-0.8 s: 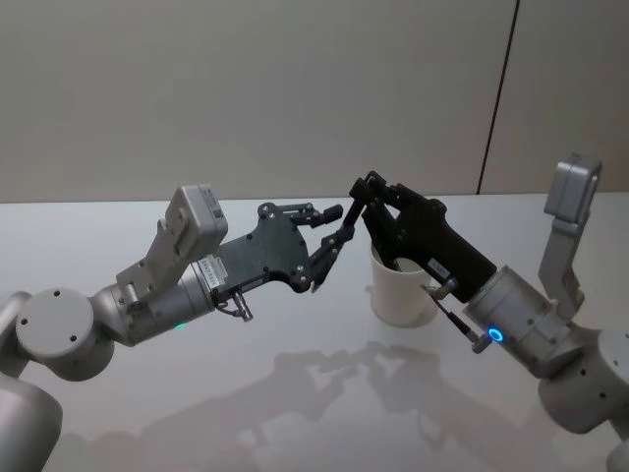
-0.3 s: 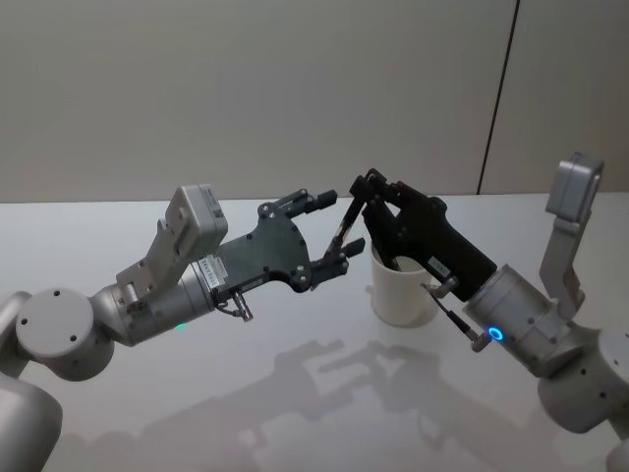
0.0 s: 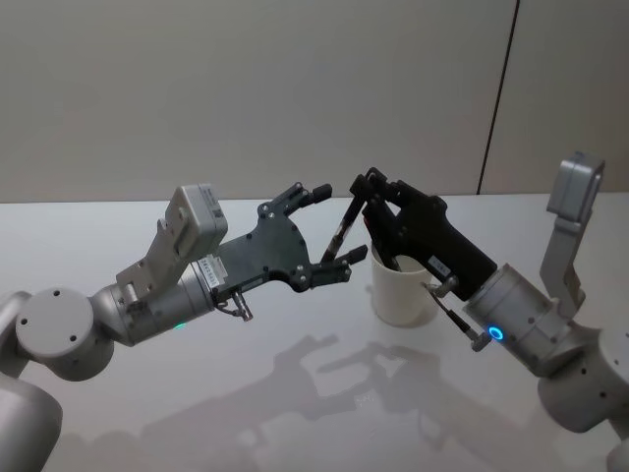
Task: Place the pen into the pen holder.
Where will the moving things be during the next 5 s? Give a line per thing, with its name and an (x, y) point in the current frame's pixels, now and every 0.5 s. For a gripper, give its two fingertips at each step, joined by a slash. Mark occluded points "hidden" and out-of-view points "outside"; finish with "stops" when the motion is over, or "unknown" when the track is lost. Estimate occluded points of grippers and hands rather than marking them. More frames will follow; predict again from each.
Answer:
black pen: (340, 233) (348, 224) (372, 200) (395, 187) (413, 186) (418, 188) (416, 192) (414, 226) (403, 250) (397, 256) (397, 256)
robot's right gripper: (357, 184)/(366, 179) (367, 173)/(376, 168) (394, 148)/(403, 142) (410, 135)/(421, 128) (420, 140)/(432, 132) (423, 143)/(434, 136) (417, 147)/(428, 140) (413, 161)/(424, 154) (403, 171)/(433, 153) (396, 176)/(450, 144) (397, 176)/(453, 143)

